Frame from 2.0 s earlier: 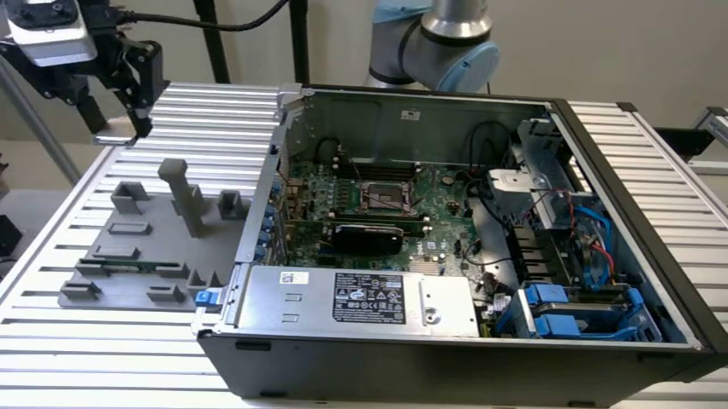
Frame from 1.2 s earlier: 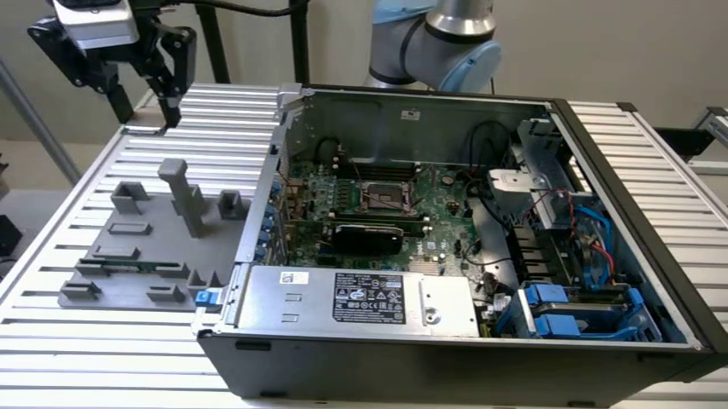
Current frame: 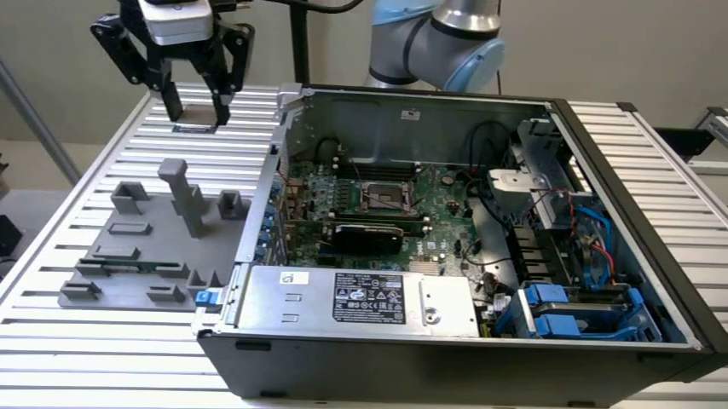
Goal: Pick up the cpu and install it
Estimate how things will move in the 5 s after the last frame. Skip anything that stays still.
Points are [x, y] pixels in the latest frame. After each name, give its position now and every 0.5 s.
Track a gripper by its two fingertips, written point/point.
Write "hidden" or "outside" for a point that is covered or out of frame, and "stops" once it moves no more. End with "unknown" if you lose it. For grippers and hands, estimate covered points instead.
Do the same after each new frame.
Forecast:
silver square CPU: [197, 118] [219, 118] [241, 118] [263, 118] [285, 118] [305, 119] [324, 119] [344, 120] [362, 120] [375, 120] [385, 120]
gripper: [224, 122]/[183, 119] [245, 122]/[204, 119] [266, 122]/[225, 120] [287, 122]/[246, 120] [308, 122]/[267, 120] [328, 123]/[288, 120] [348, 124]/[309, 121] [367, 125]/[329, 123] [383, 126]/[346, 123] [395, 126]/[360, 123] [403, 125]/[369, 123]

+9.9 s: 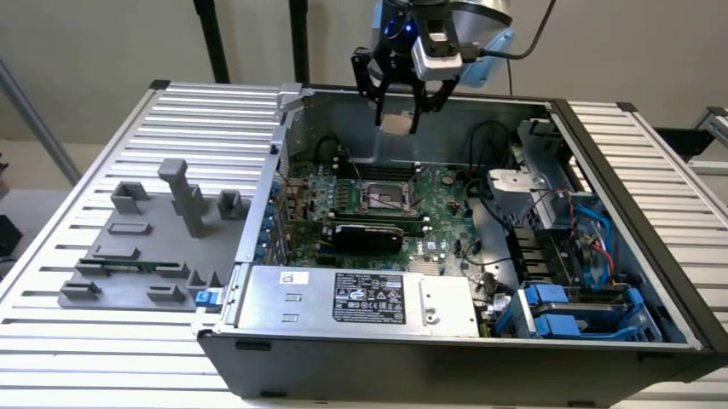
silver square CPU: [396, 125] [396, 127] [395, 129] [395, 131] [394, 133] [394, 135] [394, 137] [394, 139] [394, 141] stops
gripper: [412, 131]/[382, 125] [411, 133]/[382, 125] [411, 136]/[383, 127] [410, 139]/[383, 128] [409, 141]/[384, 129] [408, 144]/[384, 131] [407, 146]/[385, 132] [406, 149]/[386, 134] [405, 151]/[387, 135] stops

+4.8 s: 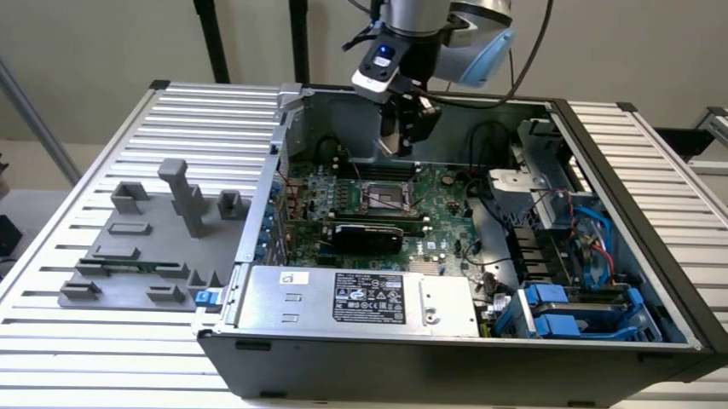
silver square CPU: [394, 144] [393, 146] [393, 148] [393, 150] [393, 153] [392, 156] [390, 160] [388, 166] [386, 171] [386, 174] [385, 178]
gripper: [403, 155]/[388, 138] [402, 157]/[389, 140] [400, 160]/[390, 141] [399, 162]/[391, 144] [397, 166]/[392, 147] [396, 169]/[393, 150] [394, 174]/[393, 155] [392, 179]/[391, 160] [389, 183]/[388, 164] [389, 186]/[389, 167] [389, 189]/[388, 170]

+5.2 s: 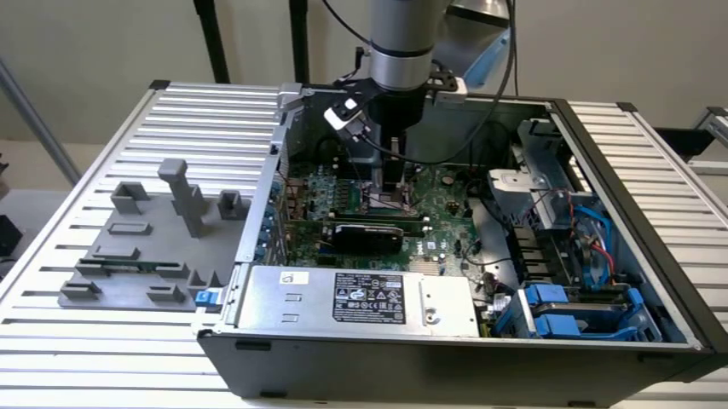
silver square CPU: [384, 180] [384, 182] [384, 185] [384, 188] [384, 191] stops
gripper: [389, 191]/[388, 172] [389, 194]/[388, 175] [388, 198]/[387, 179] [388, 202]/[387, 183] stops

